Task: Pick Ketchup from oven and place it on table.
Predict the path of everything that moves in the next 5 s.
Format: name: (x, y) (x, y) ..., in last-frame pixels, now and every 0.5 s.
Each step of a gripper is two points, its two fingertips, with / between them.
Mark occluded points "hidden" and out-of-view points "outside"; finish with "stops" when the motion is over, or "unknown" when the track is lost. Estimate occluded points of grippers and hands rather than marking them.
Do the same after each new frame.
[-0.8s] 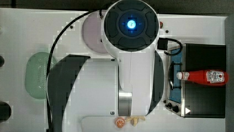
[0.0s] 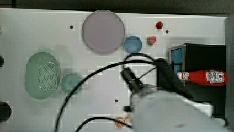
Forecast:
red ketchup bottle: (204, 77) (204, 77) (204, 77) (204, 77) (204, 77) (207, 75) (211, 73) (215, 66) hidden hidden hidden
gripper: (148, 103)/(131, 78) (195, 90)/(189, 65) (216, 93)/(215, 71) (217, 92)/(216, 73) (208, 86)/(209, 68) (206, 86)/(207, 70) (209, 83)/(210, 70) (223, 74)/(223, 58) (204, 65)/(199, 45) (136, 57)/(126, 42) (113, 69)/(103, 60)

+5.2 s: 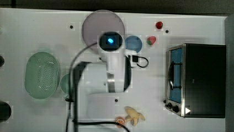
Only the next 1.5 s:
gripper: (119, 75)/(111, 66) (131, 81)/(123, 70) (127, 85)/(118, 73) (127, 64)/(115, 47)

